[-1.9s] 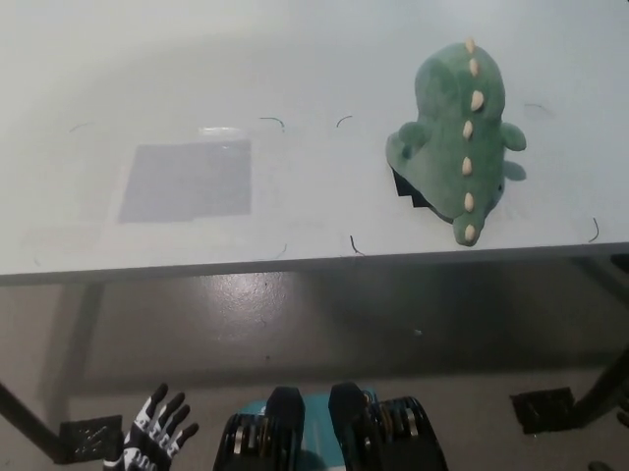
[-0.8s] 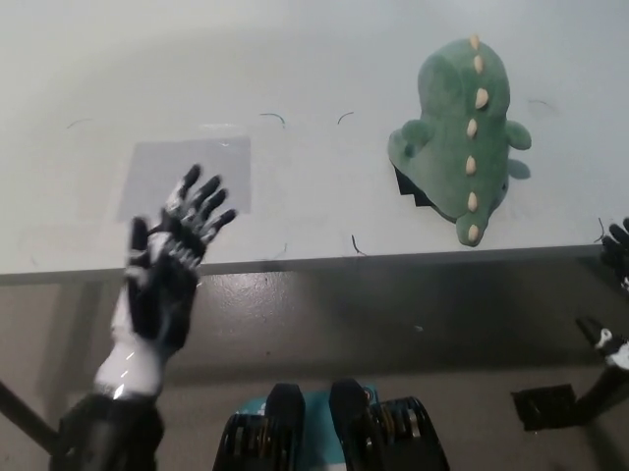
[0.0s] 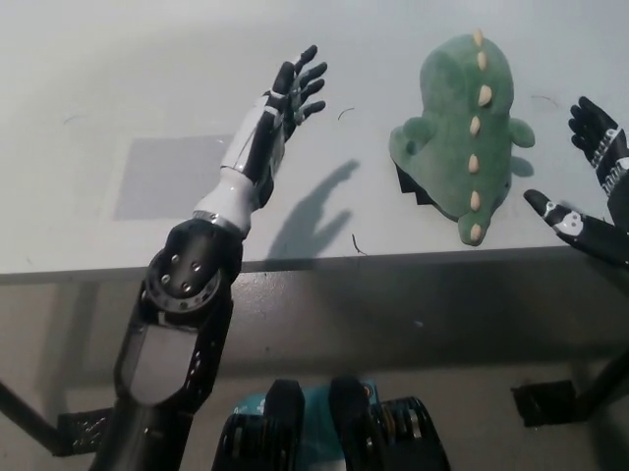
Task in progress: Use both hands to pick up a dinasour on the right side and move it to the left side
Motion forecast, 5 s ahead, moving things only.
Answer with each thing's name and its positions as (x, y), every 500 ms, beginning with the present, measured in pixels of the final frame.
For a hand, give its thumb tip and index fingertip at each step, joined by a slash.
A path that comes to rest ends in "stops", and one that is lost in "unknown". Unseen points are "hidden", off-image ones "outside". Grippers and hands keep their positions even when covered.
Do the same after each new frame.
green plush dinosaur: (461, 135) (461, 135) (461, 135) (461, 135) (464, 135) (462, 132) (449, 130) (453, 129) (453, 132) (439, 130) (415, 130)
left hand: (288, 64)/(314, 47) (327, 68)/(331, 72) (341, 68)/(345, 81) (348, 77)/(355, 97) (357, 98)/(365, 121) (376, 106)/(385, 132) (393, 106)/(404, 133) (399, 104)/(408, 133) (396, 104)/(407, 132) (381, 105)/(393, 133) (356, 111)/(369, 135)
right hand: (527, 193)/(582, 98) (501, 184)/(558, 84) (493, 185)/(547, 95) (497, 194)/(547, 116) (502, 203)/(554, 133) (470, 198)/(529, 138) (430, 194)/(496, 138) (429, 193)/(499, 138) (425, 193)/(493, 142) (410, 193)/(479, 143) (385, 192)/(455, 141)

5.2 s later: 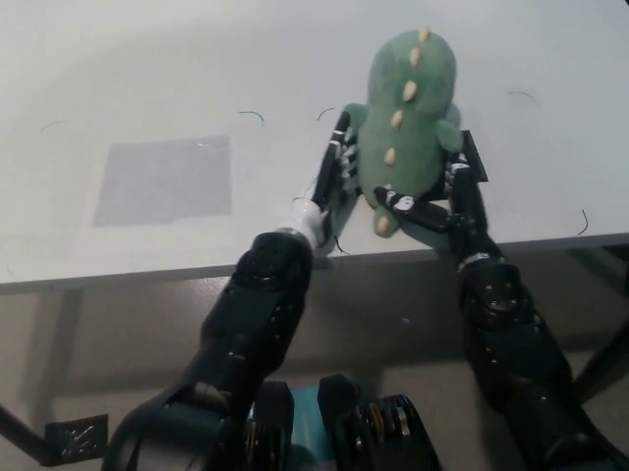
green plush dinosaur: (405, 130) (348, 130) (277, 142) (219, 150) (201, 141) (200, 142) (203, 157) (209, 151) (223, 144) (233, 142) (233, 142)
left hand: (346, 113)/(360, 136) (290, 114)/(304, 134) (219, 132)/(233, 149) (160, 146)/(174, 157) (136, 137)/(153, 145) (135, 138)/(153, 147) (139, 152)/(158, 165) (140, 144)/(163, 158) (135, 140)/(167, 153) (121, 153)/(161, 158) (107, 181)/(149, 174)
right hand: (375, 191)/(445, 140) (324, 193)/(387, 140) (260, 209)/(317, 150) (212, 226)/(266, 155) (199, 227)/(253, 144) (200, 228)/(253, 142) (204, 235)/(252, 153) (210, 225)/(257, 147) (233, 207)/(274, 130) (265, 196)/(298, 109) (299, 200)/(333, 109)

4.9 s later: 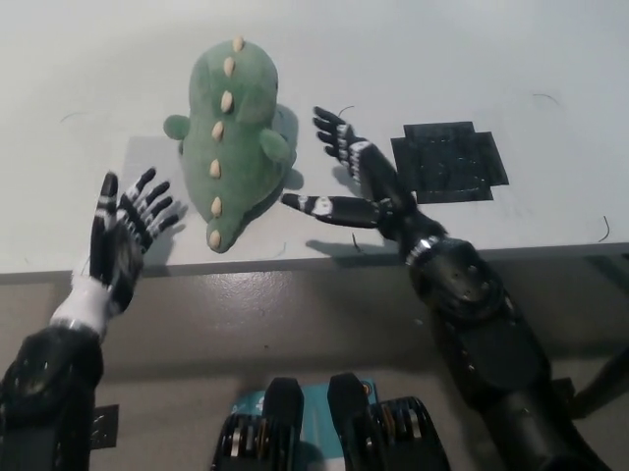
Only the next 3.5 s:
left hand: (111, 175)/(153, 170) (77, 221)/(124, 199) (75, 259)/(124, 229) (80, 285)/(129, 249) (90, 305)/(139, 268) (90, 310)/(140, 273) (82, 326)/(133, 290) (81, 329)/(132, 292)
right hand: (282, 198)/(316, 109) (406, 209)/(447, 107) (489, 263)/(532, 162) (558, 335)/(609, 233) (575, 347)/(621, 258) (577, 350)/(620, 262) (613, 333)/(627, 265) (609, 334)/(627, 267)

